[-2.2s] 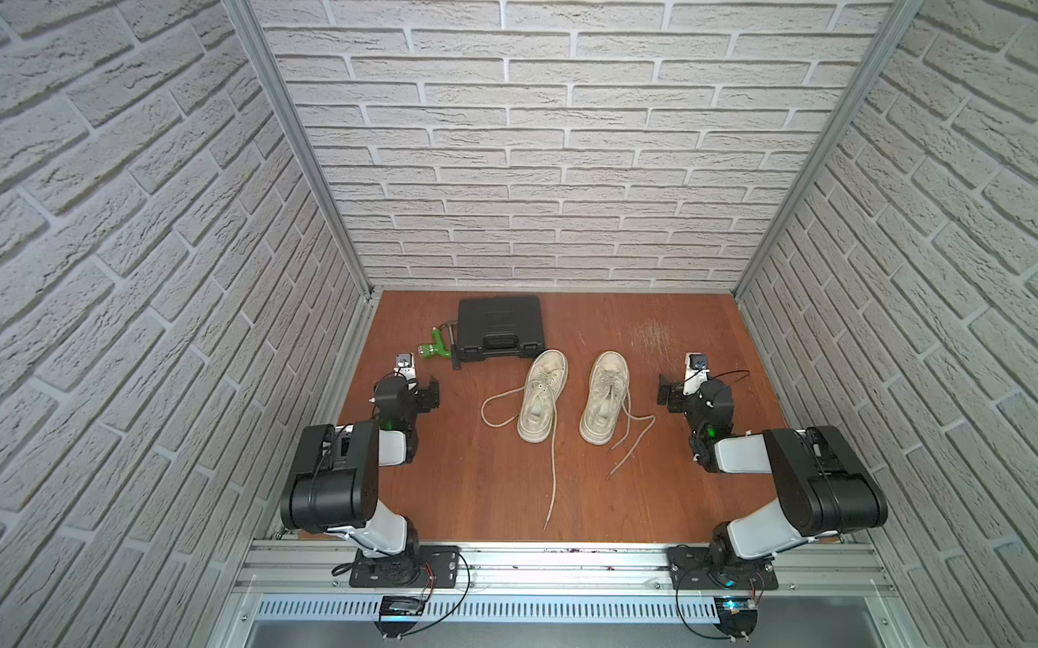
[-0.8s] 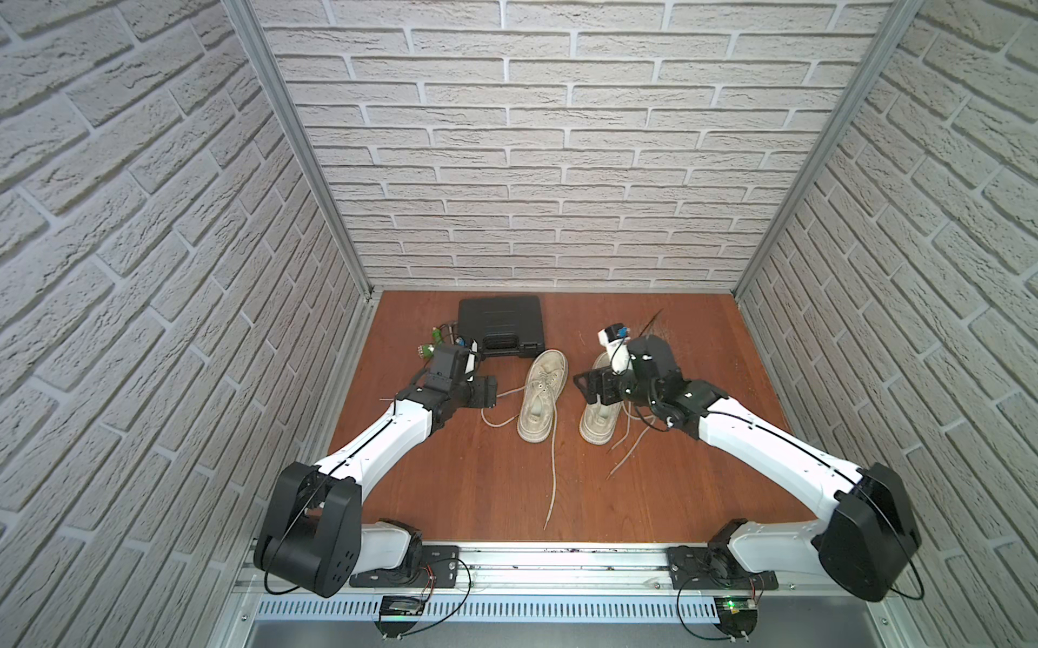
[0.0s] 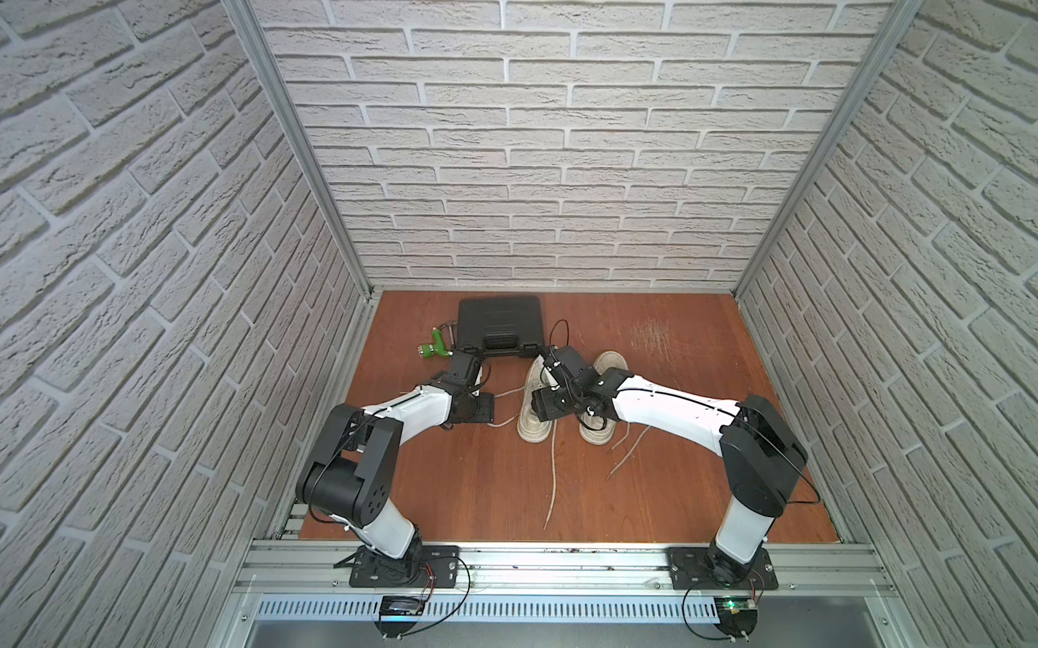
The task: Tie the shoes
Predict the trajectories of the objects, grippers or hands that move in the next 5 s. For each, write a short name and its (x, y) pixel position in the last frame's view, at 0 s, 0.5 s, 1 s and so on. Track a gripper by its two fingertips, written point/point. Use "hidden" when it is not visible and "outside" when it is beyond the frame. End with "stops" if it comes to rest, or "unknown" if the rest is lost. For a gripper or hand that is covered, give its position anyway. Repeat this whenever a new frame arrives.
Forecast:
robot's left gripper: (469, 412)/(492, 412) (474, 405)/(484, 405) (475, 406)/(476, 406) (482, 387)/(483, 387) (495, 386)/(496, 386) (507, 392)/(508, 392) (509, 386)/(516, 386) (497, 377)/(521, 383) (532, 377)/(548, 390) (547, 373)/(555, 382) (533, 372)/(533, 372)
robot's right gripper: (534, 405)/(558, 398) (538, 402)/(557, 397) (536, 401)/(551, 397) (543, 409)/(543, 409) (535, 424)/(536, 423) (514, 428)/(533, 410) (502, 415)/(502, 415) (535, 388)/(535, 388) (541, 387)/(542, 387) (540, 387)/(540, 387) (558, 381)/(566, 378)

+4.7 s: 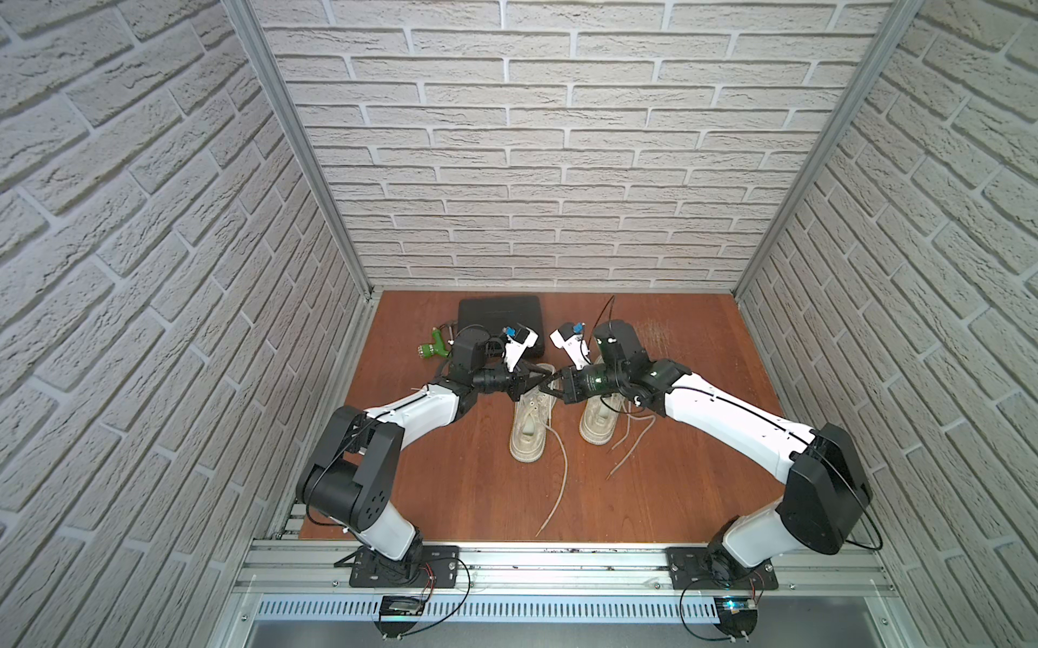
beige shoelace: (543, 424) (542, 424) (540, 424) (540, 424) (542, 423) (543, 414) (543, 399) (542, 391) stops
robot's left gripper: (549, 374)/(550, 375) (530, 378)/(530, 378) (519, 381)/(520, 381) (519, 379)/(520, 379) (519, 378)/(520, 378) (531, 378)/(532, 378) (542, 380)/(543, 381) stops
robot's right gripper: (542, 387)/(542, 387) (567, 383)/(584, 377) (560, 466)/(582, 453) (548, 496)/(570, 486) (562, 497)/(566, 495) (572, 447)/(572, 447) (558, 391)/(558, 391) (549, 364)/(549, 364) (542, 352)/(542, 352) stops

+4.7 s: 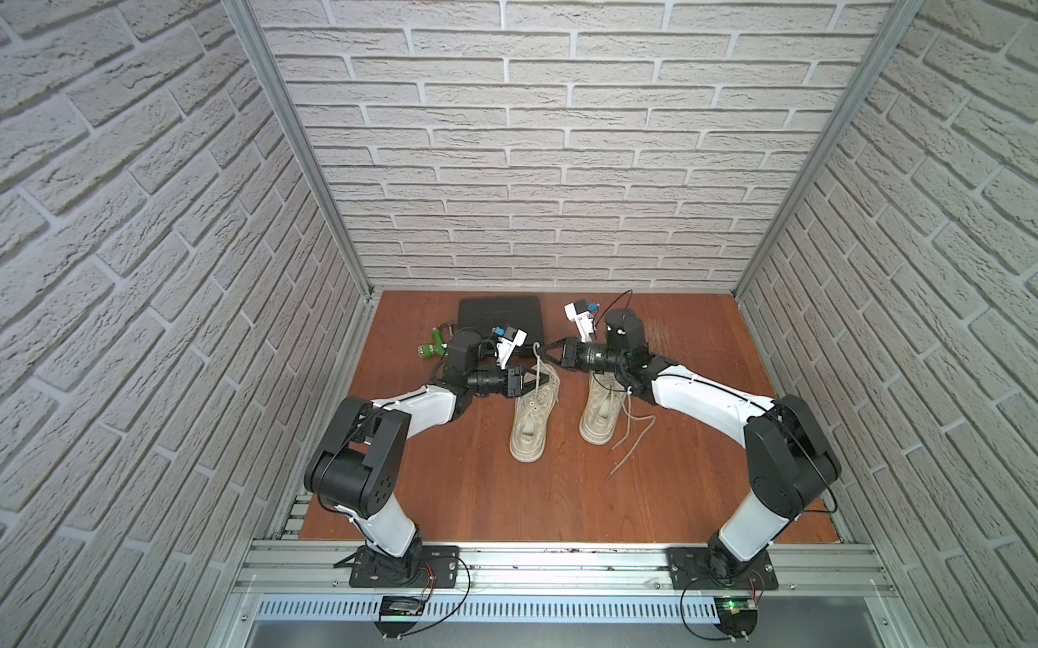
robot's right gripper: (540, 350)/(540, 350) (536, 352)/(536, 352) (531, 363)/(531, 363) (530, 362)/(530, 362) (526, 365)/(526, 365) (534, 368)/(534, 368) (548, 348)/(551, 347) (569, 380)/(584, 374) (545, 395)/(556, 389) (553, 385)/(553, 384) (565, 383)/(565, 383)

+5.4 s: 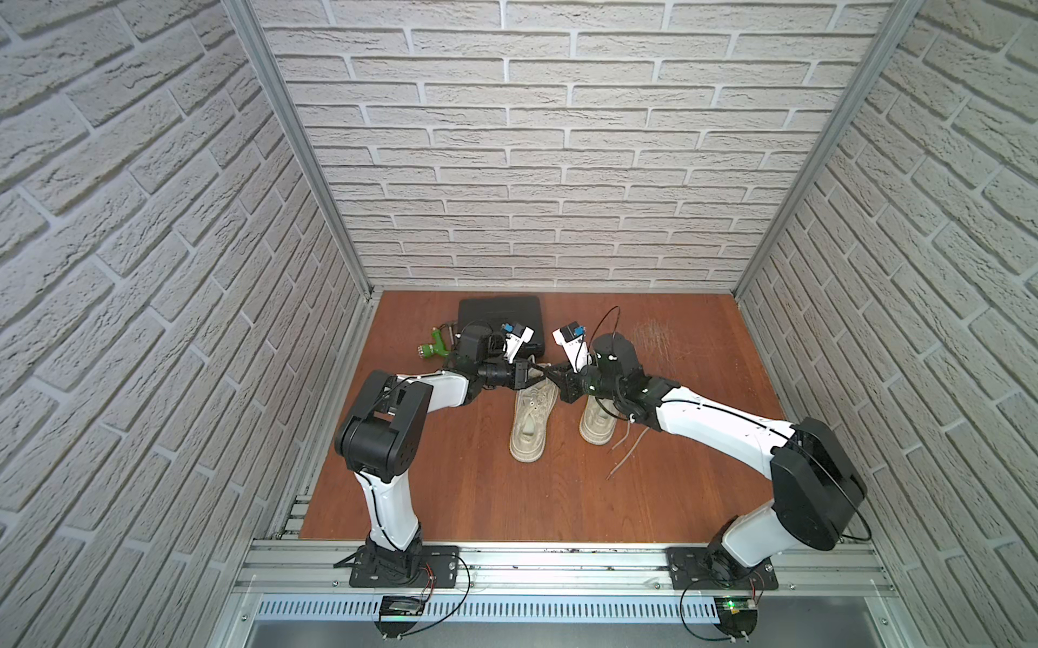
robot's left gripper: (549, 374)/(550, 375) (549, 376)/(550, 376) (550, 376)/(550, 377) (552, 378)/(552, 378) (557, 381)/(558, 381) (558, 380)/(558, 381) (545, 376)/(546, 376) (535, 377)/(536, 377) (527, 380)/(528, 380) stops
robot's right gripper: (544, 371)/(544, 371) (542, 366)/(542, 366) (543, 377)/(543, 377) (546, 385)/(546, 385) (552, 383)/(552, 382) (550, 385)/(550, 385) (536, 387)/(543, 379) (536, 402)/(553, 381) (561, 389)/(571, 380) (551, 394)/(559, 387) (544, 390)/(549, 384)

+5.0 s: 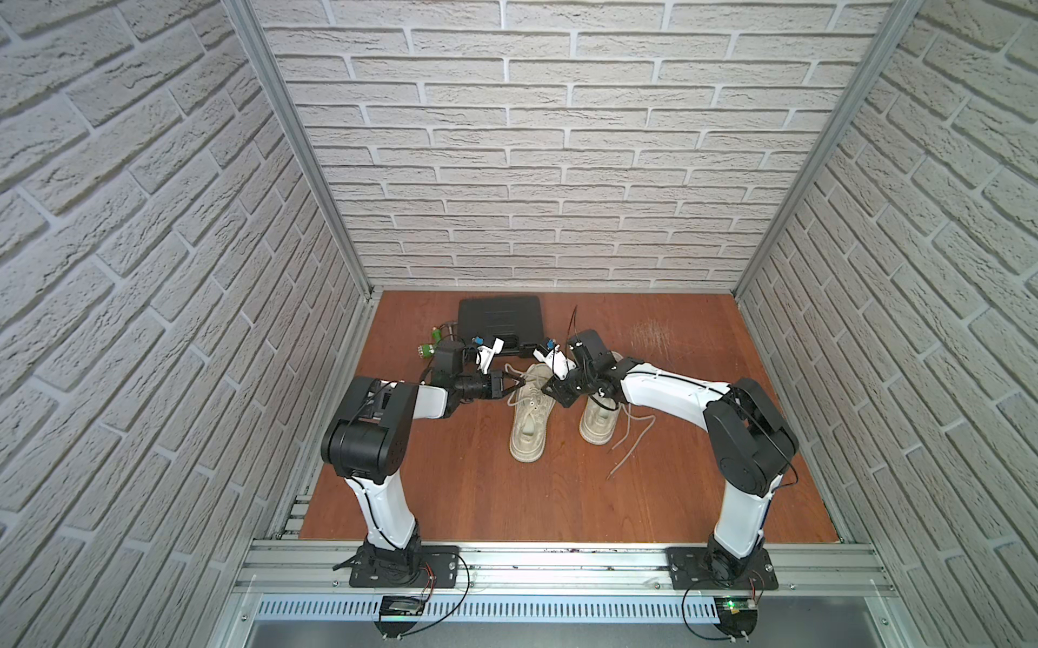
robot's left gripper: (523, 383)/(524, 383) (523, 383)/(524, 383) (524, 383)/(524, 383) (524, 383)/(525, 383) (525, 384)/(526, 384) (525, 383)/(526, 383) (523, 382)/(524, 382) (523, 382)/(524, 382) (525, 382)/(525, 382) (518, 391)/(527, 390) (502, 382)/(514, 376)
robot's right gripper: (543, 390)/(549, 384) (547, 393)/(551, 389) (542, 394)/(547, 389) (543, 395)/(544, 394) (558, 396)/(558, 396) (549, 397)/(554, 392) (543, 397)/(548, 392) (544, 397)/(544, 397) (561, 400)/(561, 400) (589, 406)/(589, 406) (588, 408)/(588, 408)

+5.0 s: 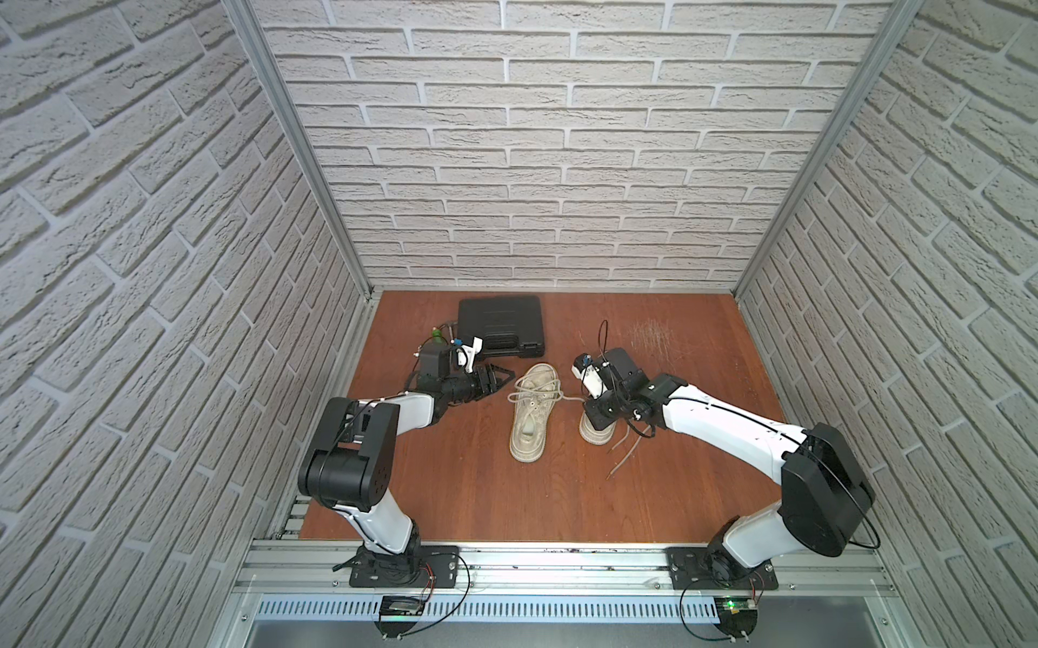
robot's left gripper: (502, 382)/(514, 376) (516, 383)/(524, 375) (523, 376)/(523, 376) (508, 363)/(509, 363) (485, 378)/(486, 377) (462, 386)/(463, 385) (470, 384)/(470, 383) (484, 372)/(486, 372) (485, 384)/(487, 384) (499, 415)/(500, 415) (493, 407)/(494, 407)
robot's right gripper: (588, 408)/(588, 408) (586, 411)/(586, 411) (587, 410)/(587, 410) (600, 401)/(600, 401) (652, 397)/(652, 397) (678, 405)/(678, 405) (642, 394)/(642, 394) (584, 368)/(585, 368) (575, 373)/(597, 365) (558, 382)/(574, 376) (553, 384)/(567, 378)

